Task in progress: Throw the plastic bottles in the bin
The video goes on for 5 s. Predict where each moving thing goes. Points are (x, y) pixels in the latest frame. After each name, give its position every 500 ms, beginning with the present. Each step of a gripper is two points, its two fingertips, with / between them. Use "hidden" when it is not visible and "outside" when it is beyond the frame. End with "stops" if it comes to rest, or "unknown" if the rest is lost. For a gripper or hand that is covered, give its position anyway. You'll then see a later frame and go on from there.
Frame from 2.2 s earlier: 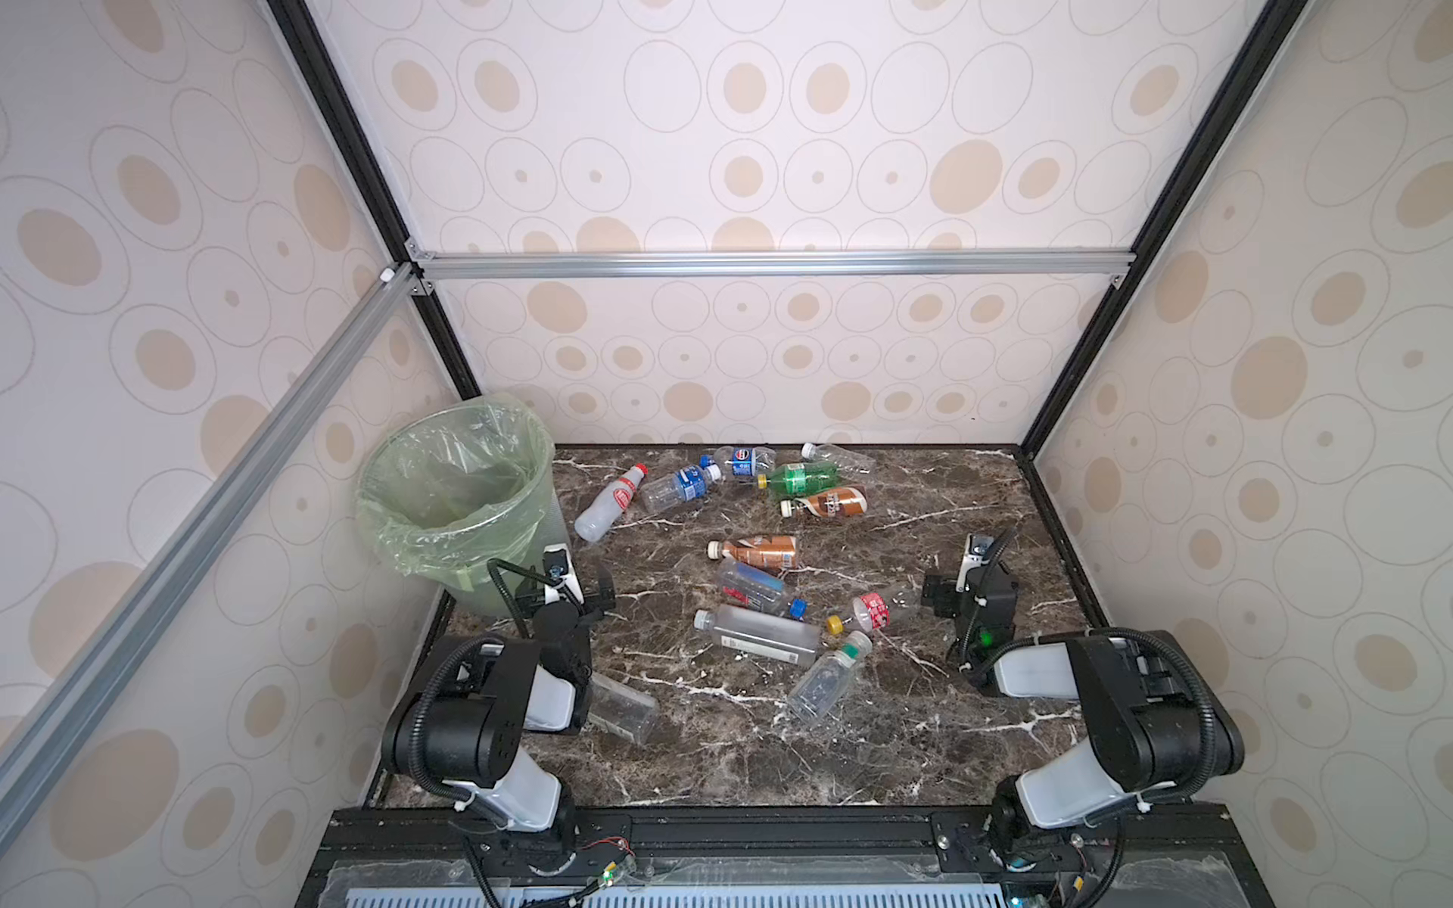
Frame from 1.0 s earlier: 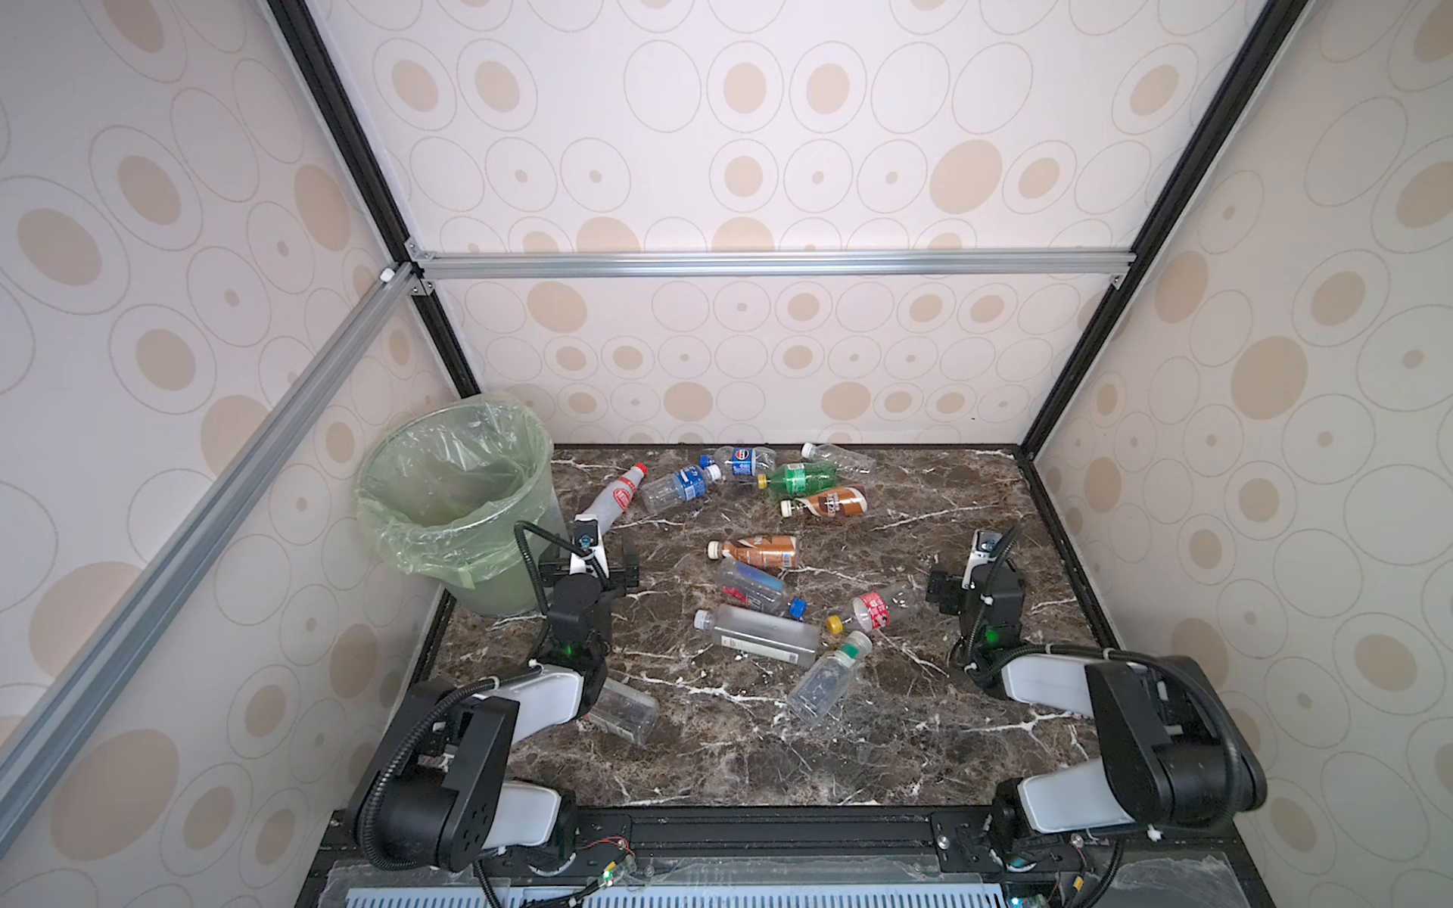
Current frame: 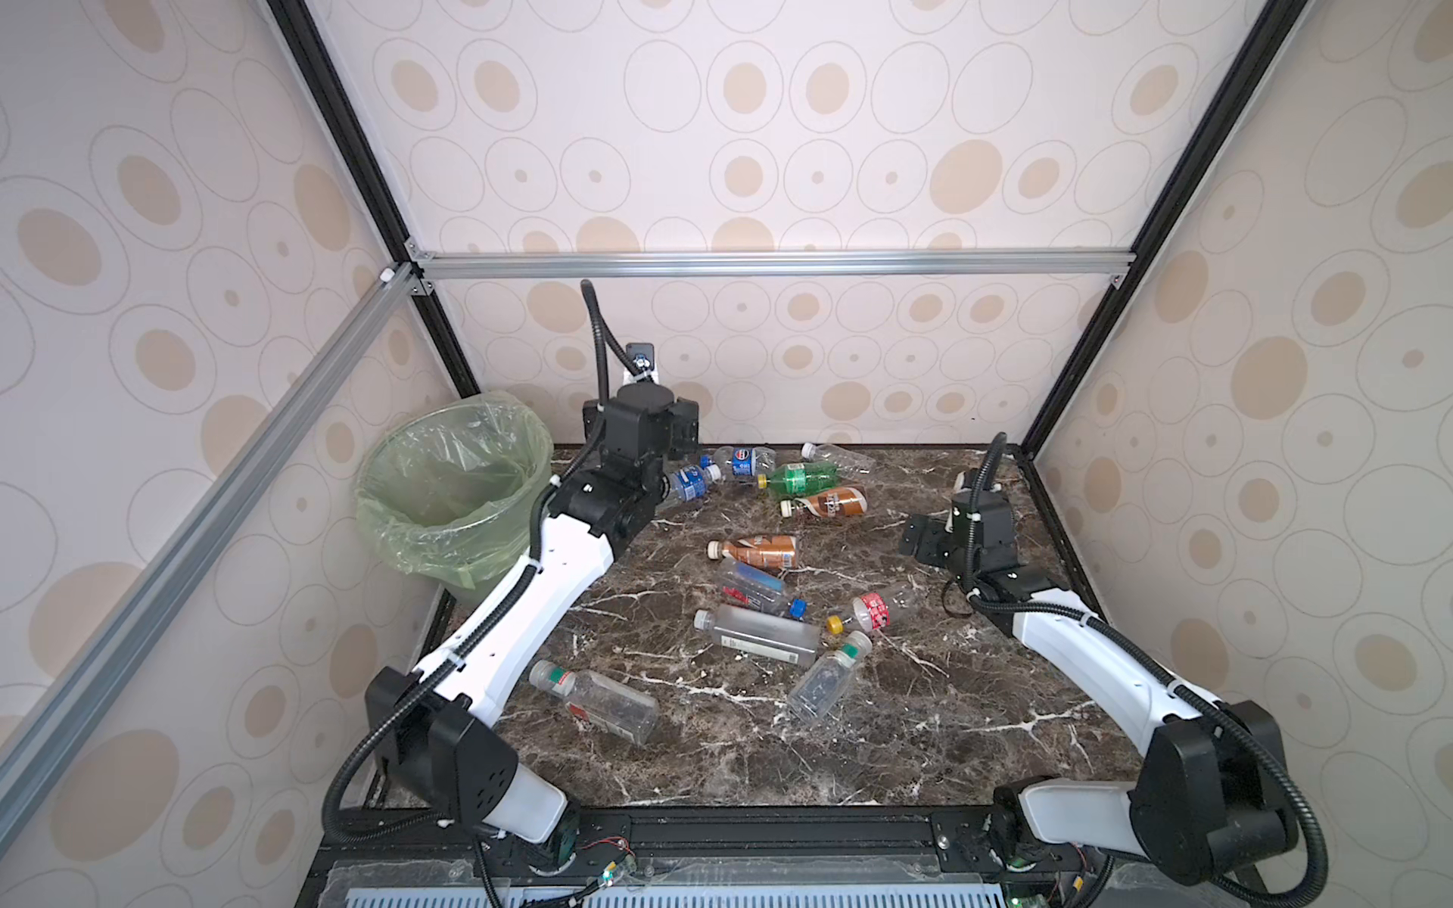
green bin with plastic liner: (465, 504) (465, 505) (466, 504) (470, 499) (476, 489) (484, 477) (490, 466) (505, 456) (523, 450) (543, 454) (563, 460)
white bottle with red cap: hidden (609, 504) (609, 504) (609, 504) (610, 502) (613, 499) (614, 499) (618, 501) (629, 500) (648, 501) (666, 501)
blue-label bottle with white cap: (679, 486) (679, 486) (679, 486) (679, 486) (679, 486) (679, 486) (679, 486) (679, 486) (684, 486) (697, 486) (711, 486)
robot's left gripper: (605, 402)/(674, 403) (522, 415)/(588, 413) (519, 434)/(563, 431) (544, 432)/(563, 431) (558, 424)/(564, 424) (560, 422)/(566, 423) (568, 415)/(575, 417) (582, 411)/(588, 413) (603, 411)/(609, 414) (621, 417)/(627, 420) (647, 427)/(652, 430)
robot's right gripper: (908, 521)/(967, 535) (870, 522)/(929, 525) (864, 527)/(922, 528) (865, 535)/(924, 537) (868, 533)/(927, 536) (870, 532)/(930, 536) stops

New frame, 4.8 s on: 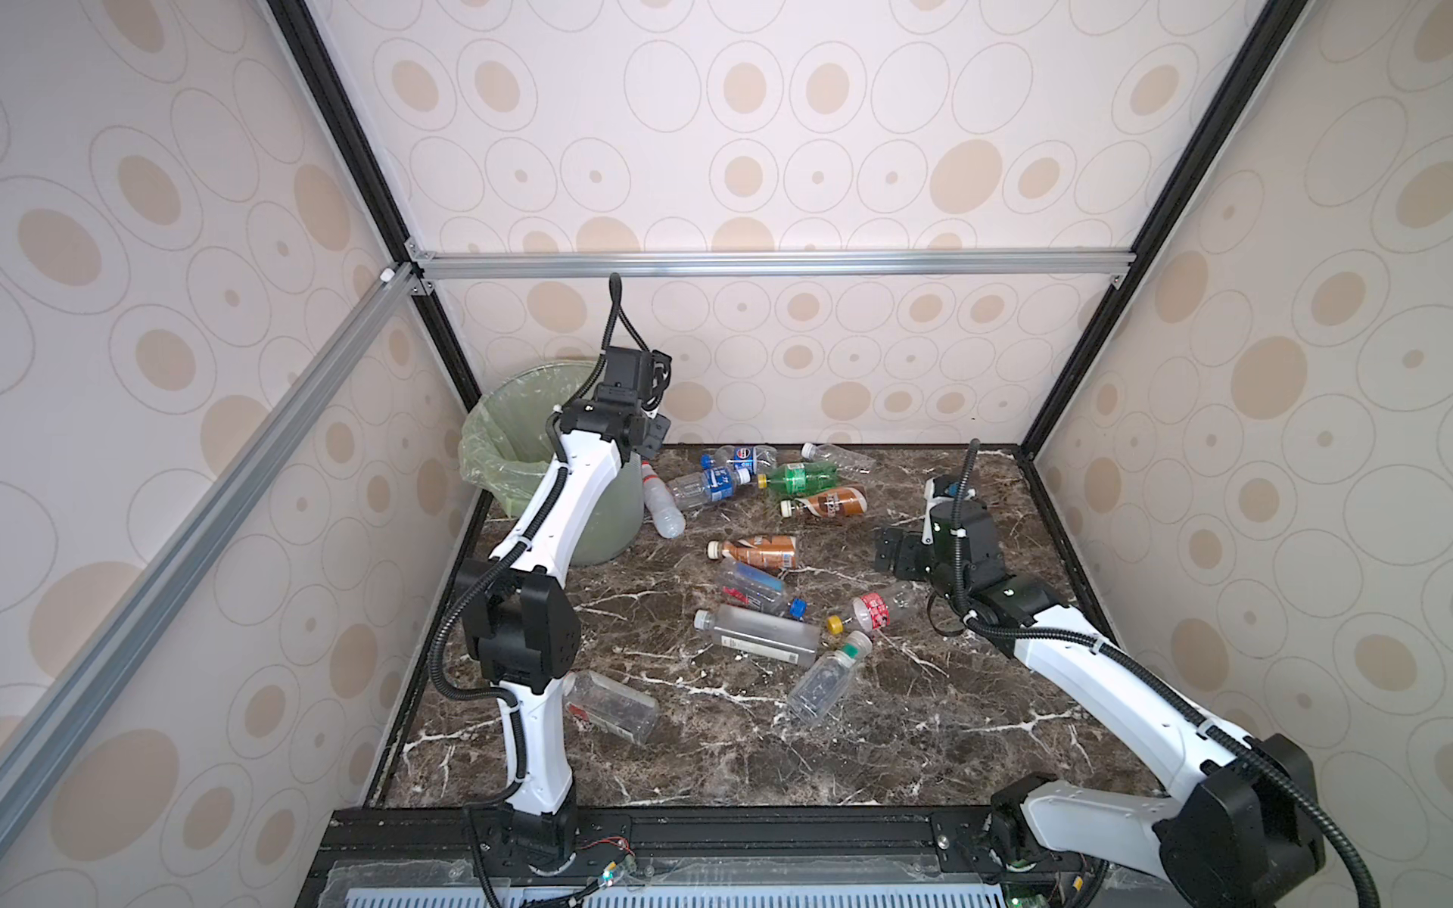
clear square bottle with red-white label: (599, 701) (599, 701) (599, 701) (599, 701) (599, 701) (599, 701) (599, 701) (599, 701) (599, 701) (595, 701) (618, 654)
robot's left gripper: (635, 423)/(641, 426) (655, 430)/(661, 433) (663, 434)/(669, 437) (641, 419)/(686, 441) (612, 389)/(673, 410) (561, 405)/(631, 407) (469, 496)/(529, 466) (465, 543)/(507, 501) stops
robot's right gripper: (879, 533)/(939, 540) (877, 534)/(936, 540) (874, 539)/(933, 545) (870, 542)/(930, 547) (844, 553)/(903, 548) (754, 581)/(806, 553) (676, 620)/(723, 580) (625, 678)/(664, 626) (603, 726)/(638, 669) (603, 730)/(633, 682) (623, 699)/(643, 669)

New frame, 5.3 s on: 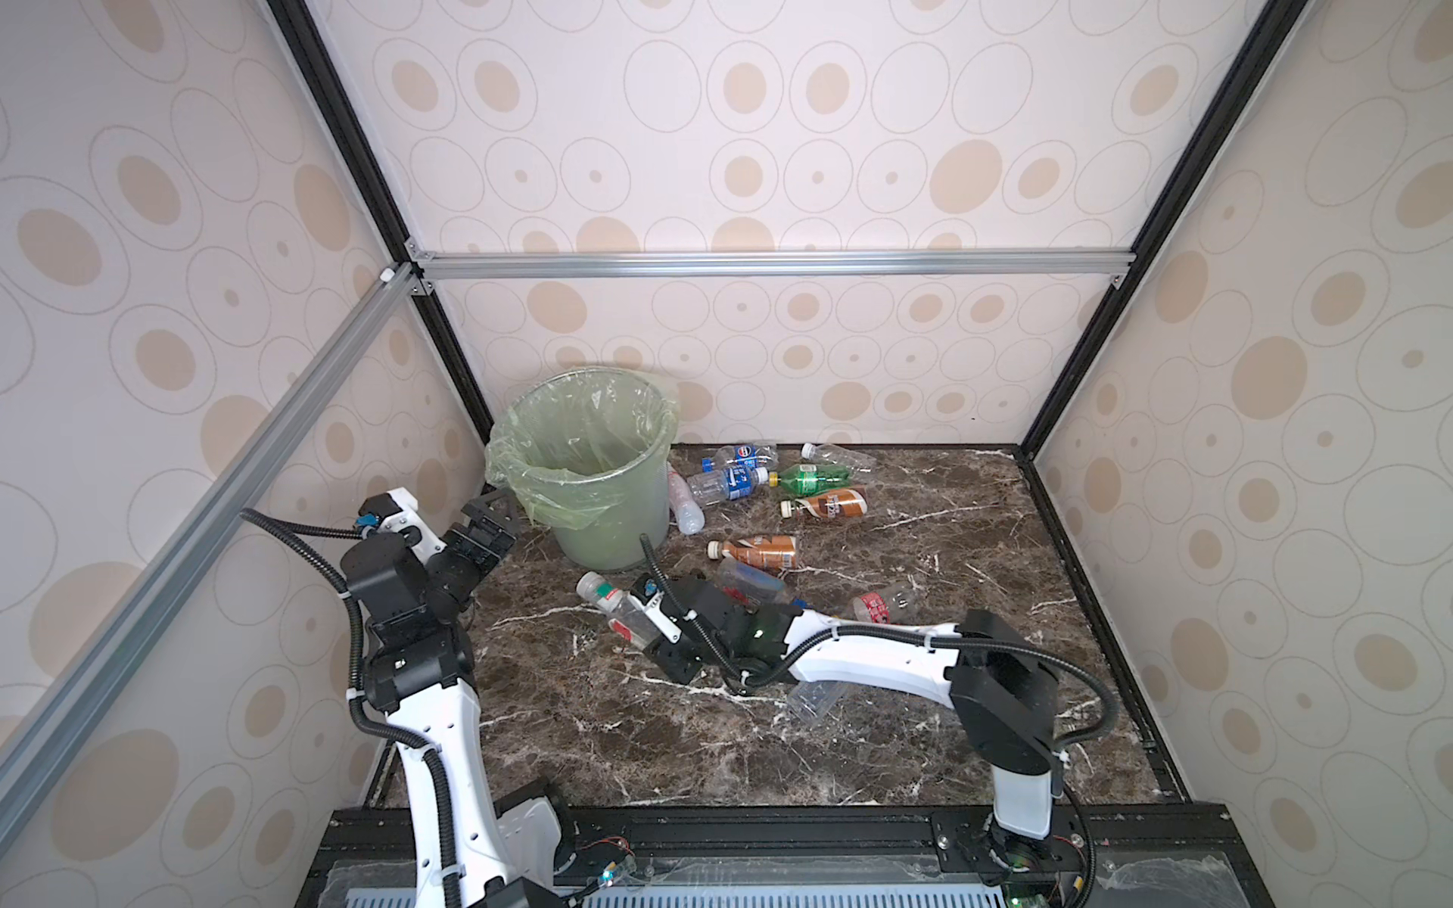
clear square bottle with red-white label: (633, 622) (696, 554) (752, 486) (782, 441) (772, 431) (768, 428) (765, 429) (758, 429) (717, 399) (641, 355) (569, 326)
robot's left gripper: (476, 532)/(510, 492) (548, 462)/(586, 440) (708, 427)/(748, 407) (737, 397)/(772, 378) (741, 394)/(765, 380) (748, 394)/(771, 380) (752, 389)/(767, 379) (751, 389)/(767, 381) (697, 353)/(715, 346) (612, 284)/(639, 278) (527, 249)/(563, 245)
robot's right gripper: (648, 651)/(671, 623) (746, 578)/(776, 559) (786, 507)/(820, 492) (767, 480)/(800, 468) (763, 471)/(796, 461) (755, 466)/(788, 456) (752, 469)/(784, 459) (750, 475)/(787, 462) (756, 479)/(813, 458) (745, 471)/(801, 449) (709, 450)/(765, 418)

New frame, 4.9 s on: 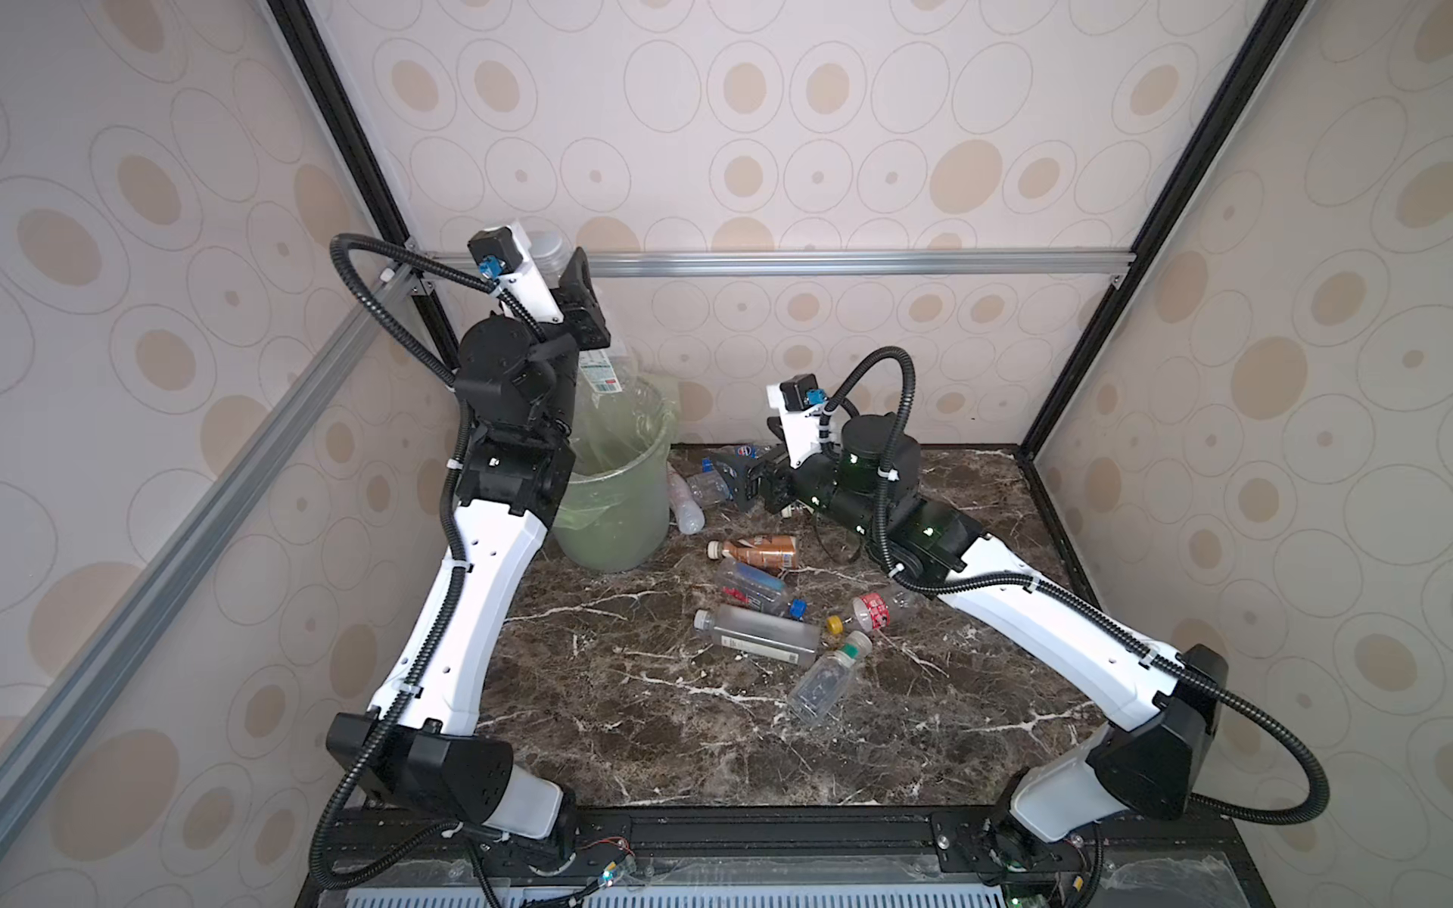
clear square bottle with red-white label: (579, 325) (543, 331) hidden hidden hidden hidden hidden hidden hidden hidden hidden
robot's left gripper: (545, 258)/(579, 253) (496, 261)/(531, 254) (529, 308)/(599, 295) (598, 310)/(666, 301) (679, 397)/(734, 386) (677, 399)/(731, 386) (676, 405)/(727, 393) (672, 416)/(721, 402) stops
robot's right gripper: (714, 454)/(769, 422) (706, 456)/(761, 424) (707, 466)/(761, 434) (717, 470)/(773, 443) (727, 497)/(777, 487) (698, 498)/(741, 494) (672, 514)/(707, 509) (673, 518)/(704, 514) (672, 516)/(700, 513) (679, 521)/(701, 520) (696, 532)/(716, 530)

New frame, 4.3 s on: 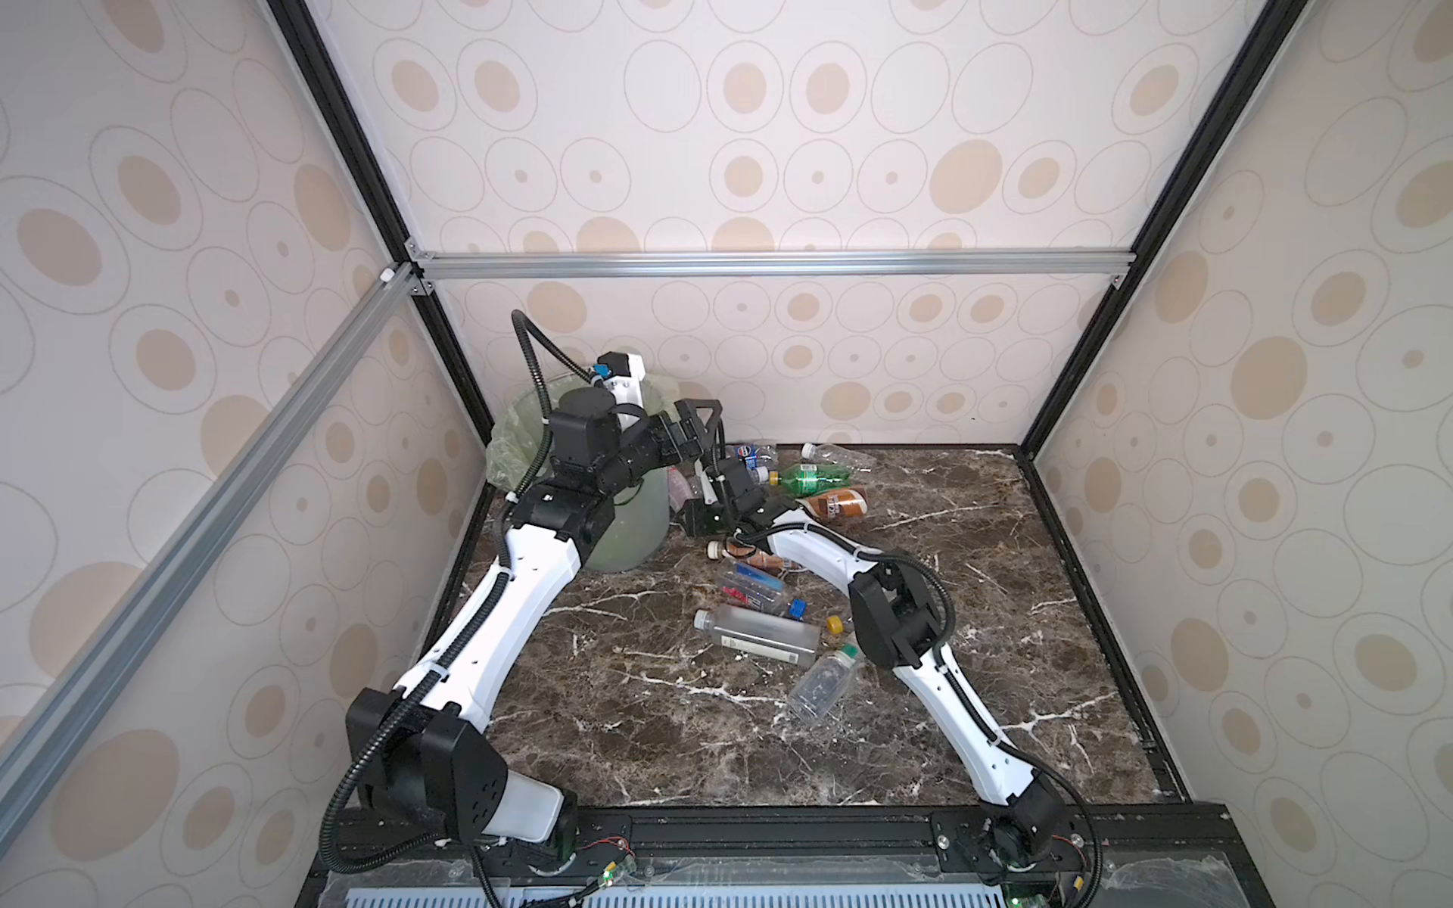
white bottle with red cap: (681, 493) (699, 486) (716, 480) (737, 463) (762, 431) (778, 412) (779, 413) (742, 384) (650, 332) (568, 332) (606, 468)
robot's left gripper: (670, 420)/(717, 406) (670, 421)/(716, 406) (675, 423)/(718, 405) (697, 398)/(738, 377) (746, 376)/(783, 354) (769, 379)/(790, 367) (774, 377)/(786, 370) (747, 336)/(761, 333) (641, 271)/(661, 269) (542, 282)/(561, 276) (587, 330)/(648, 316)
robot's right gripper: (676, 516)/(699, 514) (691, 533)/(712, 531) (706, 517)/(726, 515) (753, 490)/(774, 488) (779, 458)/(800, 456) (783, 462)/(804, 459) (778, 466)/(811, 460) (778, 463)/(832, 452) (759, 470)/(813, 455) (749, 476)/(803, 461) (743, 480)/(796, 466)

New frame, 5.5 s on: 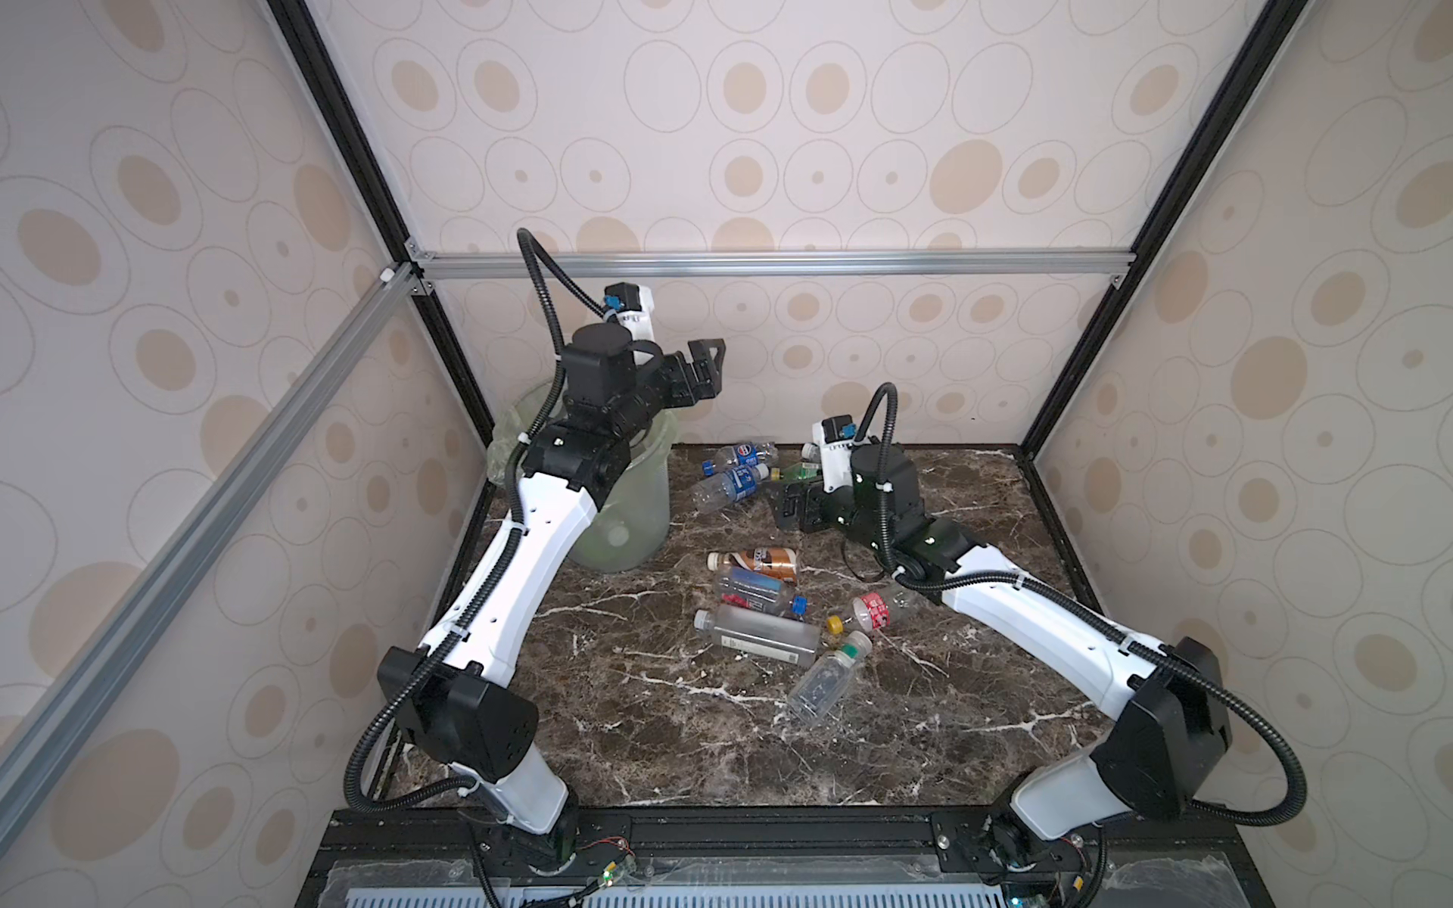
red-label bottle with yellow cap: (872, 608) (872, 608) (872, 608) (872, 609) (874, 609) (875, 610) (874, 608) (867, 602) (872, 597) (873, 558) (867, 524)
robot's left gripper: (663, 354)/(721, 345) (741, 429)/(797, 427) (763, 500)/(816, 502) (776, 528)/(828, 533) (773, 538)/(825, 544) (770, 532)/(823, 537) (770, 534)/(823, 539) (768, 535)/(821, 540) (765, 531)/(819, 536) (773, 512)/(828, 519) (781, 519)/(834, 529)
robot's right gripper: (766, 485)/(819, 474) (837, 482)/(890, 488) (842, 522)/(895, 528) (875, 570)/(933, 578) (868, 593)/(924, 607) (863, 594)/(915, 615) (862, 588)/(911, 615) (860, 577)/(900, 603) (866, 572)/(897, 594) (873, 527)/(902, 548) (869, 494)/(896, 514)

